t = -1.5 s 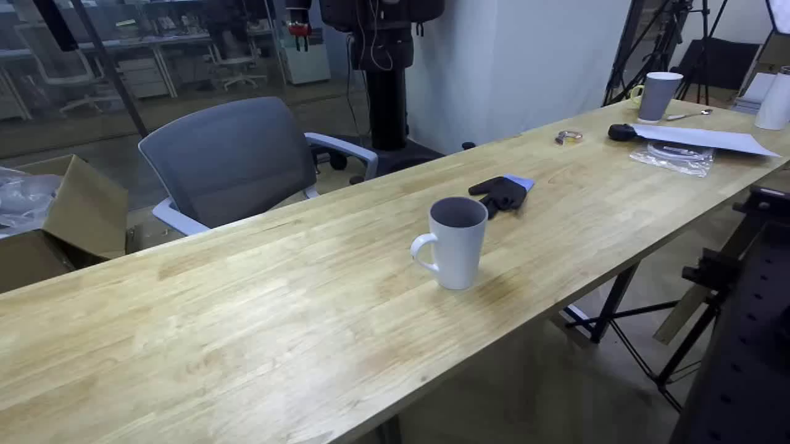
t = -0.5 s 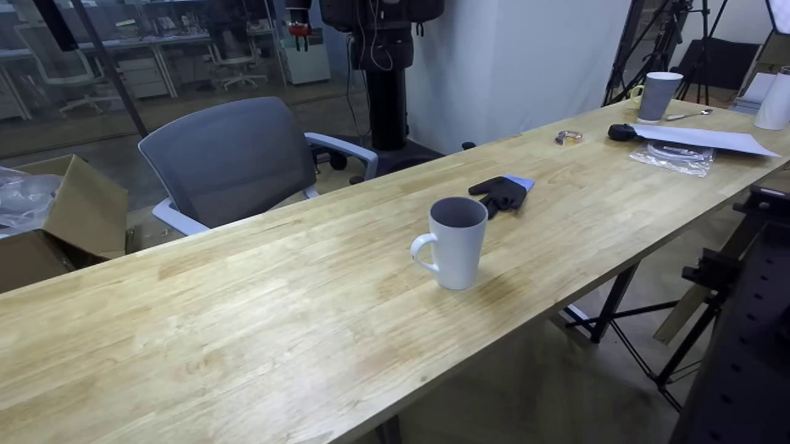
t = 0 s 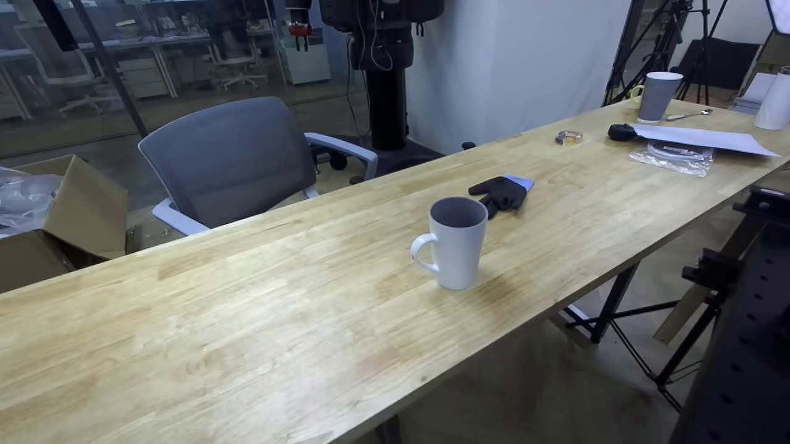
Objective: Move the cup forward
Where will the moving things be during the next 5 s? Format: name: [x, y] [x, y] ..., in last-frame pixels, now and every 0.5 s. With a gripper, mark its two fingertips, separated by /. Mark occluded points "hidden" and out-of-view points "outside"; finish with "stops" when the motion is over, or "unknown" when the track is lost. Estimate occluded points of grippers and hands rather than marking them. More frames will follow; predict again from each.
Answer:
gripper: outside outside [453, 6]/[378, 1] [496, 21]/[430, 18] [499, 20]/[438, 19] [498, 31]/[439, 32] [500, 35]/[440, 37] [517, 88]/[460, 96] [514, 123]/[460, 134] [509, 153]/[457, 167] [514, 177]/[464, 193]

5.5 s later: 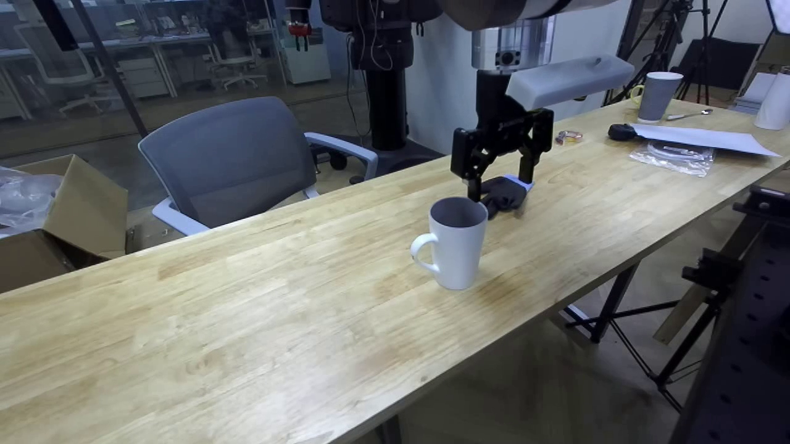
white mug: [454, 243] [454, 243] [454, 243] [454, 243] [454, 243] [457, 244] [467, 250] [458, 242] [433, 213] [416, 187] [414, 178]
gripper: [522, 182]/[475, 198] [512, 189]/[466, 205] [502, 193]/[457, 208] [505, 207]/[460, 222] [510, 219]/[464, 235] [500, 231]/[474, 240] [487, 237]/[483, 239] [484, 232]/[479, 234] [452, 196]/[448, 198] [441, 172]/[437, 174] [441, 161]/[437, 162]

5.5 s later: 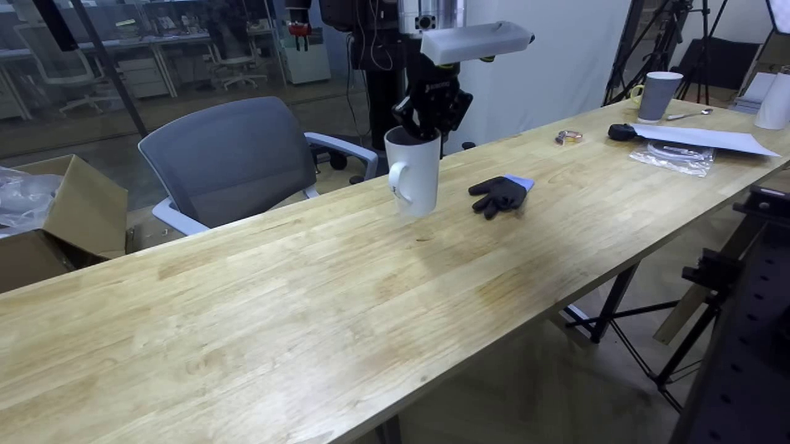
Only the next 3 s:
white mug: [412, 170] [399, 170] [393, 174] [403, 181] [407, 186] stops
gripper: [435, 158]/[430, 159] [421, 160]/[417, 161] [413, 163]/[409, 164] [422, 169]/[418, 170] [425, 177]/[420, 178] [429, 172]/[405, 180] [425, 134]/[386, 146]

